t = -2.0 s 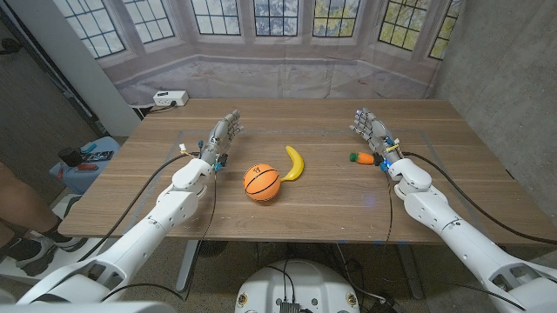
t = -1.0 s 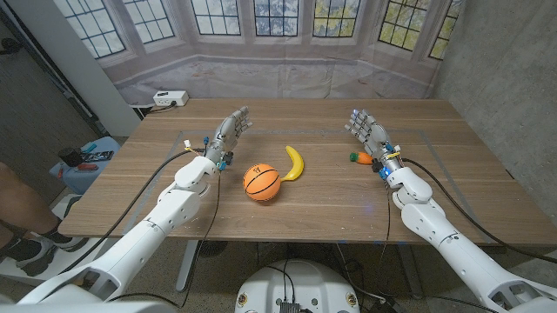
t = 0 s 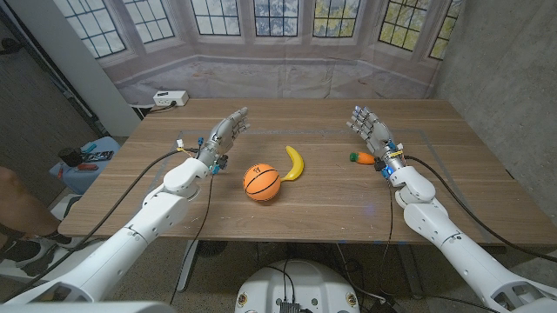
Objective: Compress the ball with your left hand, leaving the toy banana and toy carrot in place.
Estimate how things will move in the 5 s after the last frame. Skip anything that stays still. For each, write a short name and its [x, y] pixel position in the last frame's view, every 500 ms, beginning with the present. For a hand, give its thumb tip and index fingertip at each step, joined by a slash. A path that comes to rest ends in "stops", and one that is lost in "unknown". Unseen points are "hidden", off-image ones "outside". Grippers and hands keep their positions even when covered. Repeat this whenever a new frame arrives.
left robot hand: [242, 115]/[247, 108] [243, 116]/[248, 110] [242, 117]/[247, 111] [241, 118]/[245, 111] [242, 121]/[246, 113] [246, 126]/[249, 116] [259, 136]/[258, 123] [265, 145]/[263, 128] [265, 150]/[264, 130] [262, 155]/[264, 131] [259, 161]/[264, 134]
right robot hand: [365, 114]/[365, 107] [366, 114]/[365, 106] [366, 113]/[366, 105] [367, 111]/[367, 104] [369, 110]/[370, 102] [372, 110]/[372, 102] [375, 110]/[374, 101] [378, 110]/[378, 103] [380, 112]/[381, 104] [385, 114]/[386, 105] [389, 115]/[390, 106]

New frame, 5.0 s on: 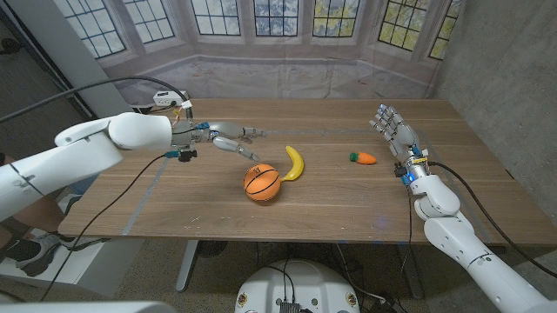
left robot hand: [259, 161]/[264, 134] [258, 170]/[265, 139] [254, 173]/[269, 143] [252, 179]/[271, 148] [251, 182]/[272, 151] [250, 183]/[273, 154] [251, 186]/[276, 155] [251, 187]/[276, 155] [252, 190]/[275, 156] [255, 193]/[277, 159] [257, 196]/[279, 162]
right robot hand: [389, 115]/[390, 106] [391, 114]/[392, 105] [393, 115]/[393, 106] [394, 115]/[395, 107] [397, 118]/[398, 109] [401, 121]/[402, 112] [404, 122]/[405, 113] [406, 124]/[408, 115] [409, 125]/[410, 116] [412, 127]/[413, 118] [414, 128]/[417, 120]

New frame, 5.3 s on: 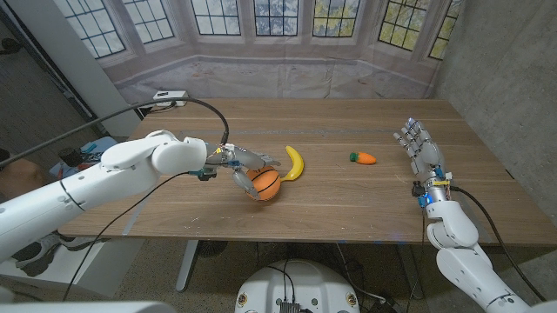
small orange basketball: [262, 182] [262, 182] [262, 182] [263, 182] [263, 182] [264, 183] [264, 183] [264, 183] [265, 180] [265, 176] [267, 169]
left robot hand: [259, 198]/[280, 163] [261, 200]/[282, 166] [262, 200]/[282, 165] [262, 199]/[281, 164] [263, 200]/[281, 165] [264, 200]/[281, 167] [265, 199]/[281, 169] [265, 198]/[280, 169] [265, 195]/[280, 167] [267, 189]/[281, 161] [271, 183]/[282, 154]
right robot hand: [416, 130]/[419, 121] [417, 132]/[420, 123] [417, 134]/[420, 125] [417, 135]/[421, 127] [419, 136]/[423, 128] stops

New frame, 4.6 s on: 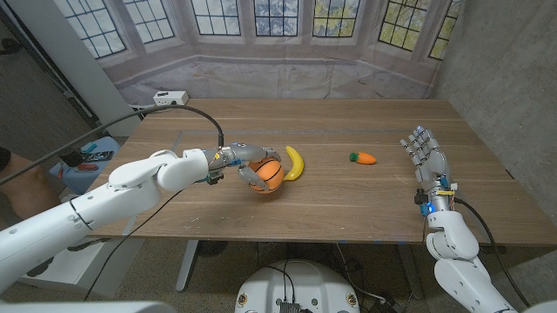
small orange basketball: [265, 175] [268, 167] [272, 159] [277, 152] [281, 147] [285, 141] [290, 137] [294, 132] [297, 126] [298, 122] [297, 118]
left robot hand: [267, 188]/[281, 160] [272, 181]/[282, 152] [277, 171]/[283, 142] [284, 163]/[286, 134] [290, 156]/[288, 128] [295, 147]/[290, 122] [299, 141]/[292, 117] [303, 135]/[293, 113] [305, 127]/[292, 109] [303, 120]/[289, 106] [299, 113]/[285, 105]
right robot hand: [424, 138]/[428, 130] [422, 135]/[426, 127] [421, 135]/[426, 126] [421, 135]/[425, 126] [420, 134]/[423, 124] [415, 133]/[414, 123] [412, 134]/[410, 123] [408, 135]/[404, 123] [404, 136]/[397, 124] [402, 136]/[394, 124] [401, 136]/[393, 124]

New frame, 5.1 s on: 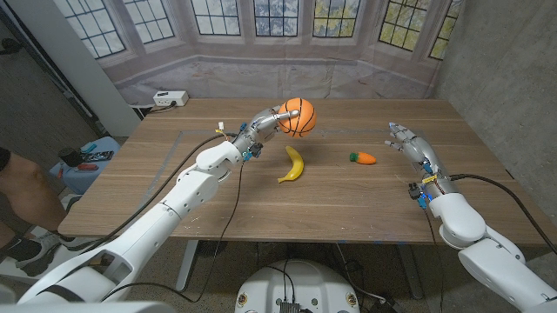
left robot hand: [298, 112]/[284, 105] [294, 107]/[281, 106] [294, 106]/[282, 106] [293, 105]/[282, 107] stops
right robot hand: [400, 136]/[393, 124] [399, 137]/[392, 125] [399, 138]/[392, 126] [399, 139]/[392, 126] [399, 139]/[391, 127] [398, 141]/[390, 129] [397, 142]/[388, 129] [394, 140]/[386, 129] [392, 140]/[384, 128] [390, 139]/[381, 127] [388, 138]/[379, 127]

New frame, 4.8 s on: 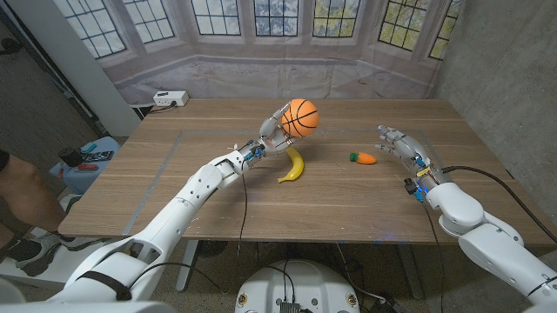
small orange basketball: [299, 117] [298, 117] [293, 117] [289, 118] [285, 118] [283, 118] [282, 117] stops
left robot hand: [289, 104]/[285, 110] [289, 105]/[283, 110] [286, 106]/[278, 110] [284, 106]/[275, 110] [281, 106]/[271, 110] [280, 106]/[269, 110] [276, 105]/[268, 110] [273, 104]/[266, 109] stops
right robot hand: [389, 138]/[379, 127] [387, 137]/[378, 126] [385, 136]/[375, 124] [381, 134]/[372, 124] [378, 133]/[368, 123] [375, 132]/[366, 121] stops

